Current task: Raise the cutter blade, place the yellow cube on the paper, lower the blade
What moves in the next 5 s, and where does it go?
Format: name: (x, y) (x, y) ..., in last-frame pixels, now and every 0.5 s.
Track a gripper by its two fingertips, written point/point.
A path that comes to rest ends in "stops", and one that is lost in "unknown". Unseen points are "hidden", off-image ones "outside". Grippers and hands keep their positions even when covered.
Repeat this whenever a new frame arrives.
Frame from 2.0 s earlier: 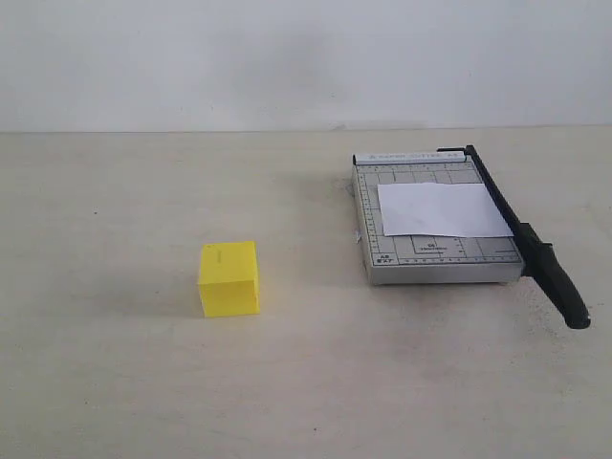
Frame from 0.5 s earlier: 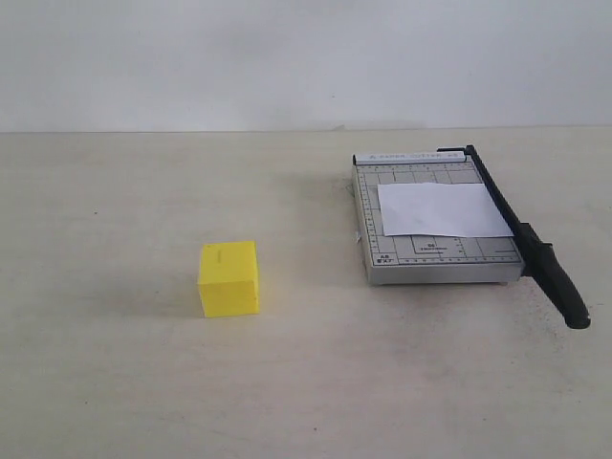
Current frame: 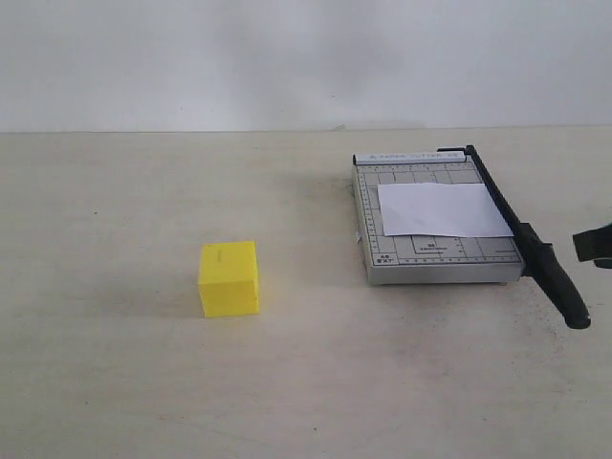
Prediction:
black cutter blade with handle: (534, 247) (534, 247) (534, 247) (536, 238) (539, 228) (542, 214) (547, 180) (549, 167) stops
robot's right gripper: outside (584, 221)/outside outside (560, 272)/outside (573, 276)/(599, 276) (602, 189)/outside (610, 134)/outside (589, 116)/outside outside outside outside

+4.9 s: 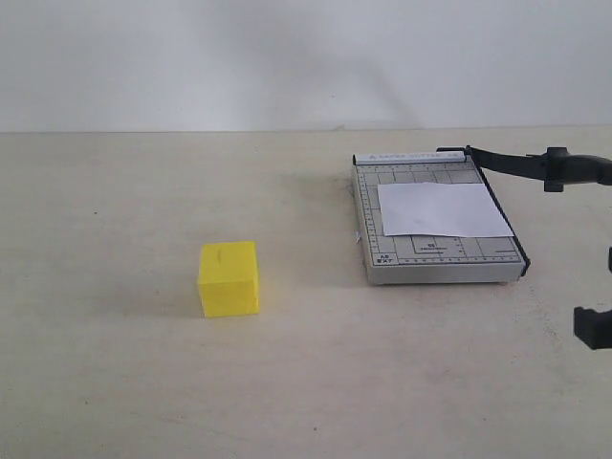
white paper sheet: (443, 209) (443, 209) (443, 209) (444, 209) (449, 209) (455, 209) (466, 208) (476, 207) stops
robot's left gripper: outside outside (359, 155)/(362, 156) (419, 180)/(422, 182) (417, 217)/(419, 219) (440, 215)/(442, 217) (456, 215)/(459, 217) (417, 80)/(420, 80) (243, 144)/(247, 145) (133, 215)/(138, 214) (210, 265)/(214, 265)

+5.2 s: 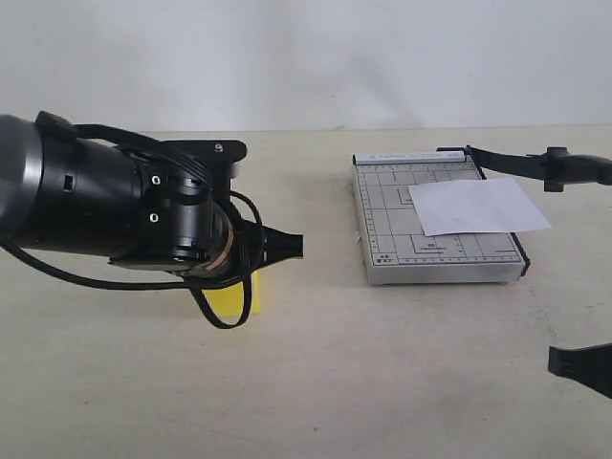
yellow cube: (229, 278) (229, 278) (235, 269) (261, 228) (350, 208) (439, 188) (456, 184) (455, 184) (451, 188) stops
robot's left gripper: (227, 257)/(235, 256) (194, 260)/(284, 254) (207, 275)/(264, 277) (214, 236)/(273, 261) (377, 128)/(417, 162) (438, 156)/(470, 189) (424, 174)/(453, 205) (435, 163)/(467, 192) (431, 112)/(465, 142) (302, 91)/(305, 93) (134, 34)/(139, 36)
robot's right gripper: outside outside outside outside outside outside outside outside (610, 356)/(610, 356) outside outside

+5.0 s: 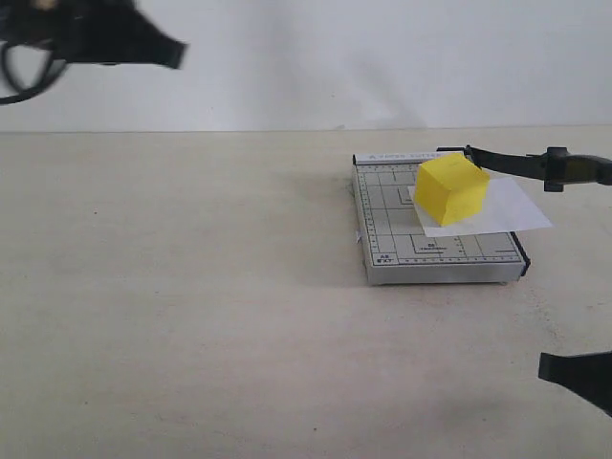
robot's left gripper: (134, 34)/(139, 36) outside outside outside outside outside outside outside outside stops
robot's right gripper: outside outside (606, 353)/(606, 353) (608, 334)/(609, 334) outside outside outside outside outside outside (590, 101)/outside

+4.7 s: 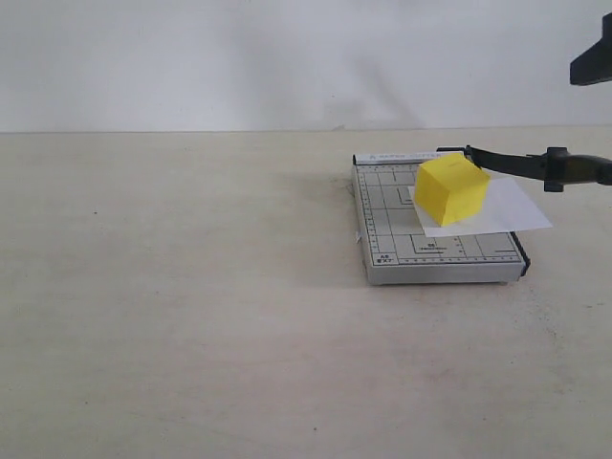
black cutter blade with handle: (549, 167) (549, 167) (549, 168) (540, 213) (535, 238) (534, 245) stops
robot's right gripper: (605, 52)/outside (589, 123)/outside (589, 157)/outside (559, 251)/(583, 256) (541, 291)/(562, 297) (539, 305)/(560, 310) (526, 308)/(574, 320) outside outside outside outside

